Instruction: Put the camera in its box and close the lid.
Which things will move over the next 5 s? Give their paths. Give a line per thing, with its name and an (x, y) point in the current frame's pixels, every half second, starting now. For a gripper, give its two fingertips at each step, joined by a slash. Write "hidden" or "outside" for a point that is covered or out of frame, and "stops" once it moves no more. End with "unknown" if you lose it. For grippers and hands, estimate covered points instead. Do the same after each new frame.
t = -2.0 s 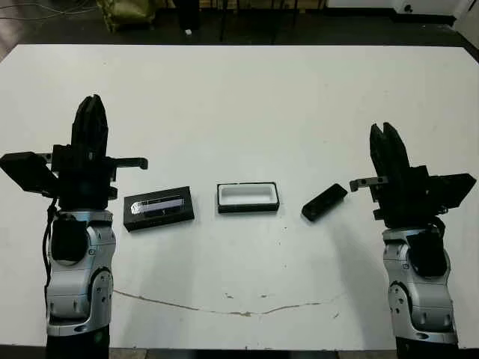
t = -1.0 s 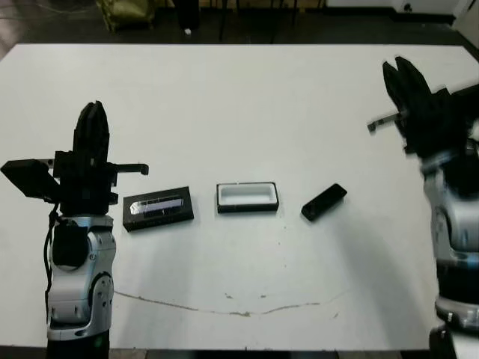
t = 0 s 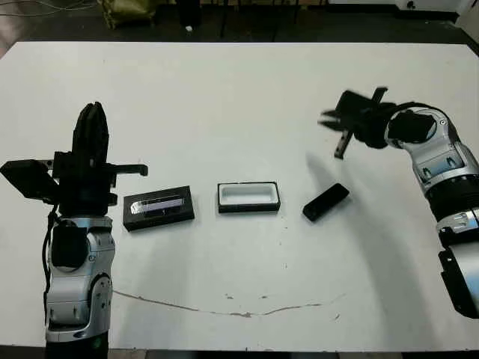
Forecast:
small black camera: (325, 202) (325, 202) (325, 202) (325, 202) (325, 202) (326, 203) (328, 206) (329, 210) stops
right gripper: (318, 122)/(321, 113) (314, 146)/(315, 138) (317, 156)/(318, 148) (321, 167)/(321, 158) (325, 175)/(325, 167) (329, 180)/(329, 173) (334, 188)/(334, 180) (339, 196)/(339, 188) (344, 194)/(344, 185) (346, 180)/(347, 172) (348, 166)/(350, 158)

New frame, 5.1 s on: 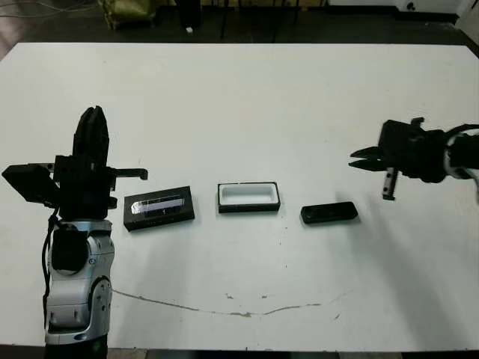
small black camera: (329, 212) (329, 213) (329, 213) (328, 220) (326, 229) stops
left gripper: (91, 108)/(98, 106) (90, 110)/(97, 108) (89, 112)/(96, 111) (88, 113)/(95, 111) (86, 113)/(94, 112) (85, 114)/(94, 112) (86, 114)/(94, 112) (88, 115)/(95, 113) (90, 116)/(97, 115) stops
right gripper: (349, 164)/(350, 156) (344, 179)/(345, 171) (339, 194)/(340, 186) (341, 213)/(341, 205) (345, 225)/(344, 216) (353, 214)/(353, 205) (370, 175)/(372, 167) (355, 172)/(363, 158) (344, 204)/(364, 169) (343, 217)/(370, 175) (333, 226)/(353, 183)

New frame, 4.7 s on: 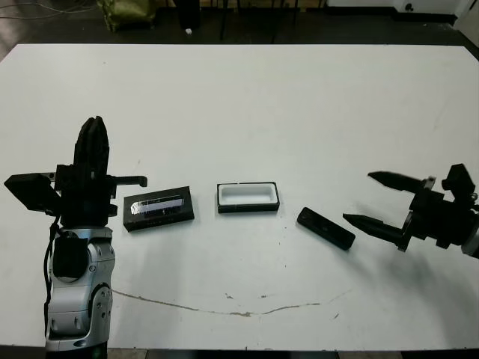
small black camera: (326, 229) (326, 229) (326, 229) (326, 229) (326, 229) (328, 227) (341, 179) (320, 170) (291, 170) (262, 171) (255, 176)
left gripper: (91, 117)/(98, 116) (93, 119)/(99, 117) (93, 120)/(100, 118) (93, 120)/(100, 118) (93, 120)/(100, 119) (93, 120)/(100, 119) (93, 121)/(100, 120) (94, 122)/(101, 121) (95, 124)/(102, 122) stops
right gripper: (343, 215)/(367, 174) (326, 233)/(344, 189) (322, 244)/(336, 202) (322, 247)/(334, 209) (324, 245)/(331, 220) (327, 239)/(331, 223) (341, 191)/(346, 176) (322, 180)/(325, 165) (295, 179)/(295, 163) (267, 178)/(266, 161) (261, 183)/(258, 166)

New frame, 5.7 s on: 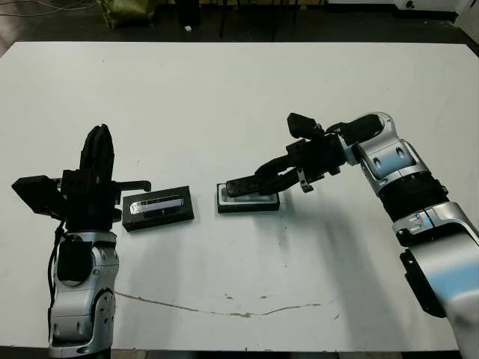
small black camera: (253, 185) (251, 188) (248, 190) (247, 192) stops
left gripper: (97, 126)/(103, 124) (97, 126)/(103, 124) (97, 126)/(103, 124) (96, 127)/(103, 124) (96, 127)/(103, 125) (96, 127)/(103, 125) (96, 127)/(103, 125) (97, 128)/(103, 126) (91, 127)/(97, 125) (76, 123)/(84, 123) (81, 117)/(96, 128)
right gripper: (258, 192)/(254, 175) (255, 195)/(252, 178) (252, 199)/(249, 181) (250, 200)/(248, 182) (249, 199)/(247, 180) (248, 198)/(247, 178) (253, 206)/(245, 172) (259, 195)/(258, 148) (288, 161)/(304, 129) (356, 162)/(364, 157) (356, 161)/(365, 156)

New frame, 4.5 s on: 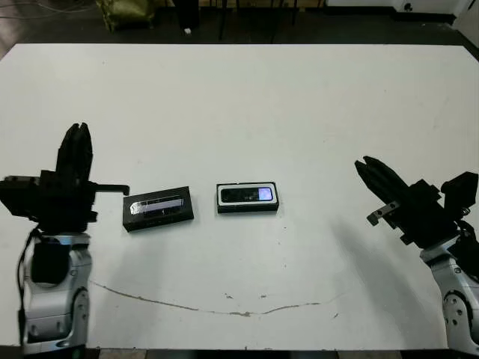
left gripper: (76, 123)/(84, 123) (81, 117)/(96, 128) (117, 132)/(134, 182) (140, 150)/(143, 206) (153, 166)/(147, 221) (156, 175)/(152, 228) (159, 184)/(156, 234) (154, 187)/(152, 235) (147, 189)/(148, 234) (139, 190)/(146, 223) (140, 196)/(149, 220)

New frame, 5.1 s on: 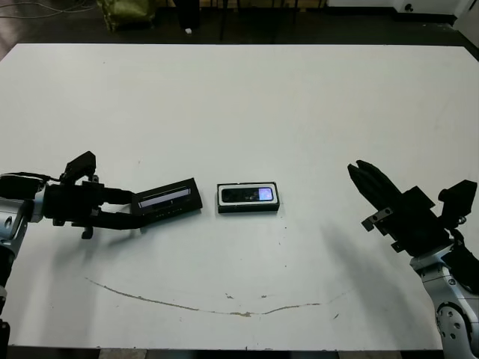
black box lid: (166, 202) (169, 165) (201, 151) (219, 167) (231, 176) (236, 183) (237, 188) (242, 189) (247, 190) (249, 191) (251, 192)
left gripper: (140, 197)/(150, 220) (141, 171)/(156, 191) (169, 157)/(186, 180) (188, 164)/(202, 189) (201, 172)/(213, 197) (206, 179)/(217, 203) (208, 183)/(219, 207) (213, 183)/(223, 208) (218, 183)/(228, 209) (221, 184)/(231, 210) (223, 184)/(232, 211)
right gripper: (348, 165)/(357, 161) (347, 166)/(356, 162) (345, 168)/(353, 163) (346, 171)/(354, 167) stops

